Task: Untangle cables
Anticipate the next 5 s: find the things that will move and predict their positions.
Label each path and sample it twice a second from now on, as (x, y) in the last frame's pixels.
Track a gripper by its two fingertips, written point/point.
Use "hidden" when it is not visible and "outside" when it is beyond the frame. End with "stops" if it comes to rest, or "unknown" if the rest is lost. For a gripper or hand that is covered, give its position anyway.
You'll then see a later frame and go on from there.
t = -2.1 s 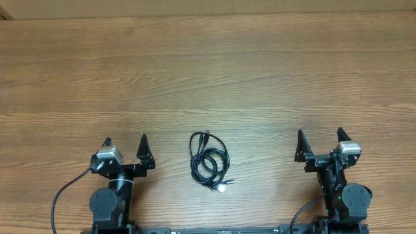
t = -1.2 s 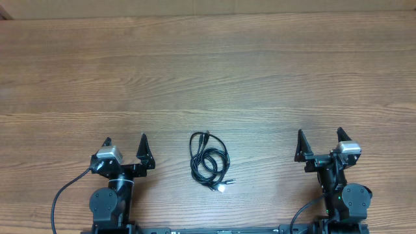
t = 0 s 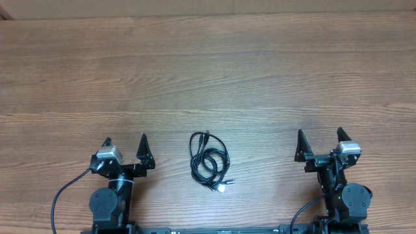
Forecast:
robot's left gripper: (111, 139)/(143, 135) (111, 139)/(143, 135) (111, 139)/(143, 135) (111, 140)/(143, 136) (108, 146)/(142, 141) (107, 136)/(142, 131) (131, 123)/(164, 124) (153, 129)/(184, 135) (164, 144)/(194, 149) (169, 157)/(199, 155) (165, 175)/(194, 163)

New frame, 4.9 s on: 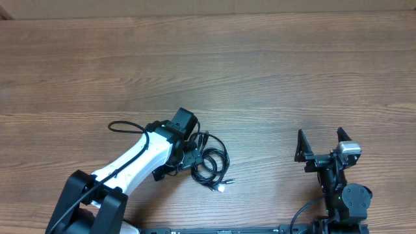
black cable bundle: (210, 162) (210, 162) (210, 162) (211, 162) (214, 156) (224, 146) (232, 139) (240, 132) (248, 126) (260, 123) (273, 120)
robot's left gripper: (165, 174)/(194, 162) (169, 177)/(198, 166) (174, 178)/(204, 171) (172, 180)/(201, 170) (197, 161)/(198, 160) (209, 141)/(209, 141) (220, 132)/(221, 132) (223, 131)/(223, 131) (243, 119)/(243, 119) (263, 127)/(263, 127) (237, 112)/(246, 117)
robot's right gripper: (302, 131)/(337, 129) (302, 131)/(337, 129) (302, 131)/(337, 129) (302, 131)/(337, 129) (302, 131)/(337, 129) (302, 131)/(337, 129) (302, 130)/(332, 130) (290, 141)/(314, 144) (266, 139)/(283, 135) (275, 135)/(275, 135) (281, 125)/(281, 125)

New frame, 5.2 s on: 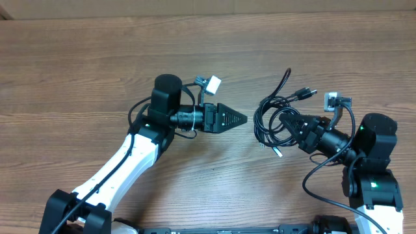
black cable bundle: (278, 118) (275, 118) (270, 103) (275, 101) (288, 113) (289, 116) (282, 107) (286, 114) (283, 114) (266, 112) (250, 103)
robot's left gripper: (238, 119)/(246, 120) (259, 124)/(260, 124) (257, 111)/(257, 111) (261, 112)/(261, 112) (272, 119)/(272, 119) (278, 126)/(278, 127) (268, 115)/(268, 115) (273, 123)/(273, 123) (273, 122)/(273, 122) (249, 109)/(249, 109) (229, 97)/(229, 97)
robot's right gripper: (282, 117)/(282, 117) (280, 117)/(280, 117) (277, 119)/(288, 120) (274, 119)/(280, 113) (275, 119)/(279, 114) (277, 116)/(279, 114) (276, 118)/(278, 115) (276, 115)/(279, 113) (277, 114)/(277, 114) (273, 122)/(273, 122) (273, 141)/(271, 124)

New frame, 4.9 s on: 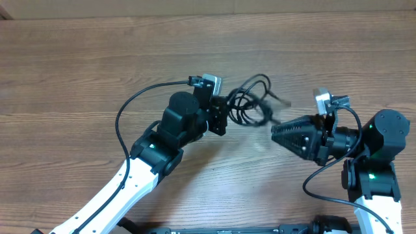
black cable bundle: (252, 104) (251, 103) (272, 111) (270, 111) (275, 115) (277, 110) (278, 107) (281, 116) (288, 138) (282, 124) (260, 96)
robot's left gripper: (232, 99)/(232, 99) (238, 101)/(238, 101) (259, 116)/(259, 116) (257, 113)/(257, 114) (265, 120)/(265, 120) (265, 115)/(265, 115) (267, 111)/(267, 112) (273, 122)/(273, 122) (279, 140)/(279, 140) (268, 126)/(268, 126) (240, 94)/(240, 95)
robot's right gripper: (272, 135)/(272, 130) (271, 126)/(272, 115) (271, 126)/(272, 115) (272, 127)/(271, 114) (272, 126)/(272, 110) (274, 132)/(271, 114) (274, 135)/(271, 115) (276, 135)/(272, 111) (282, 108)/(282, 90) (312, 104)/(311, 97) (315, 103)/(311, 105)

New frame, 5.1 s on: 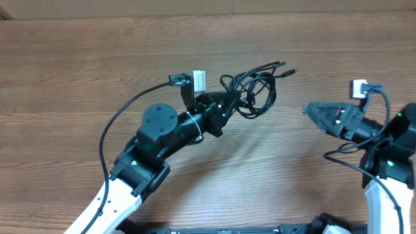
black cable bundle: (256, 90) (272, 108) (283, 113) (284, 117) (280, 120) (274, 122) (265, 127) (250, 138) (239, 146) (242, 146) (245, 146)
robot's left gripper: (238, 93)/(238, 93) (257, 108)/(257, 108) (245, 104)/(266, 105) (247, 106)/(261, 112) (251, 107)/(259, 111) (256, 110)/(256, 110) (257, 103)/(257, 103) (255, 101)/(256, 101) (193, 126)/(222, 123) (196, 149)/(218, 146) (218, 154)/(235, 152)
robot's right gripper: (308, 106)/(304, 107) (280, 116)/(278, 113) (280, 112)/(280, 112) (284, 116)/(284, 116) (280, 120)/(280, 120) (278, 124)/(276, 119) (277, 121)/(275, 117) (276, 120)/(276, 115) (275, 114)/(282, 120) (277, 117)/(290, 128) (278, 117)/(292, 128)

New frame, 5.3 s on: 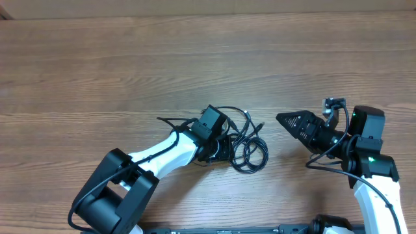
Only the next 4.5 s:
black cable bundle: (247, 146) (251, 122) (256, 98) (261, 89) (268, 91) (273, 92) (273, 91) (274, 90) stops
robot's left gripper: (225, 156)/(233, 155) (228, 143)/(228, 143) (241, 105)/(241, 105) (246, 90)/(246, 90) (256, 92)/(256, 92) (260, 95)/(260, 95) (260, 95)/(260, 95) (265, 95)/(265, 95) (268, 93)/(268, 93) (266, 92)/(266, 92)
robot's right gripper: (278, 118)/(292, 129) (278, 121)/(291, 134) (275, 132)/(290, 144) (273, 125)/(284, 137) (276, 120)/(287, 133) (275, 122)/(286, 136) (276, 117)/(285, 130) (281, 117)/(293, 134) (285, 124)/(300, 143) (276, 114)/(284, 122)

